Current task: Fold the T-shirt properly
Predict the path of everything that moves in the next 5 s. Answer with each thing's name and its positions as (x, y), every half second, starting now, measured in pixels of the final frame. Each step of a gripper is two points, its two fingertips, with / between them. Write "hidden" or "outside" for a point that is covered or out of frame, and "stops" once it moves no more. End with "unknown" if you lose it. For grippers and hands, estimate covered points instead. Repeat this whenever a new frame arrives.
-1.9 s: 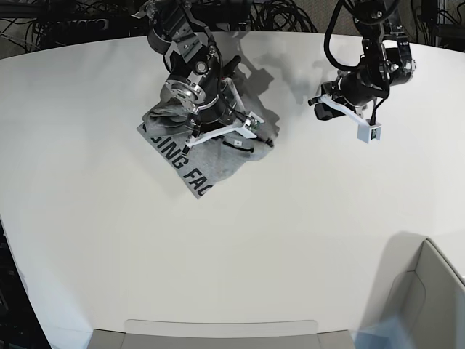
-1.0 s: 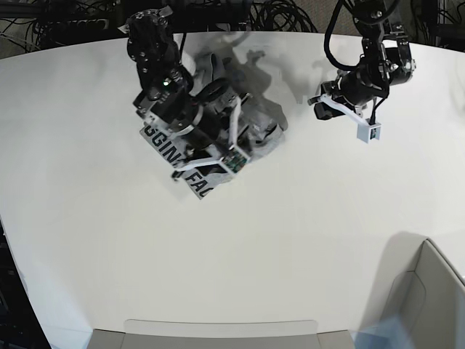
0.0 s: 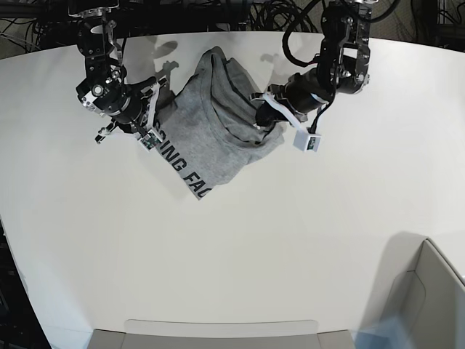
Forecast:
grey T-shirt with black lettering: (214, 127) (214, 127) (214, 127) (215, 127) (217, 127) (241, 132) (241, 132) (241, 132) (252, 149) (259, 161) (259, 161)
robot's left gripper: (252, 118)/(251, 117) (281, 121)/(273, 120) (267, 115)/(260, 114) (269, 122)/(262, 122) (280, 139)/(280, 139) (301, 150)/(301, 150) (307, 150)/(307, 150) (238, 84)/(237, 84) (289, 128)/(289, 127) (285, 196)/(284, 196) (246, 130)/(245, 130)
robot's right gripper: (145, 129)/(145, 129) (145, 129)/(145, 129) (145, 129)/(145, 129) (145, 128)/(145, 128) (145, 128)/(144, 129) (145, 131)/(144, 132) (142, 161)/(141, 161) (146, 163)/(146, 164) (205, 120)/(205, 120) (172, 131)/(172, 131) (139, 202)/(138, 202)

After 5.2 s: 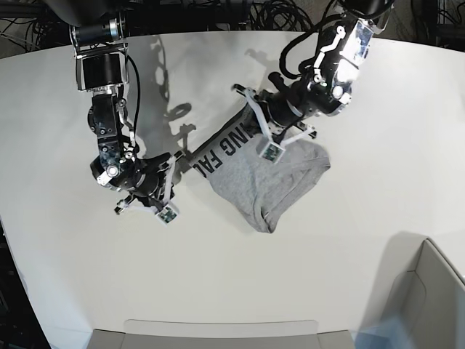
grey T-shirt with black lettering: (259, 161) (268, 177) (273, 188) (273, 190) (274, 190) (355, 185) (360, 179) stops
robot's left gripper: (237, 115)/(237, 115) (262, 118)/(262, 117) (317, 184)/(317, 184) (262, 197)/(262, 197) (271, 173)/(271, 173) (347, 169)/(347, 169) (355, 172)/(355, 172) (375, 91)/(375, 91) outside outside outside
robot's right gripper: (166, 195)/(166, 196) (203, 152)/(203, 152) (197, 127)/(197, 127) (139, 132)/(138, 132) (137, 126)/(136, 126) (137, 127)/(136, 127) (137, 130)/(137, 130) (138, 49)/(137, 49) outside outside outside

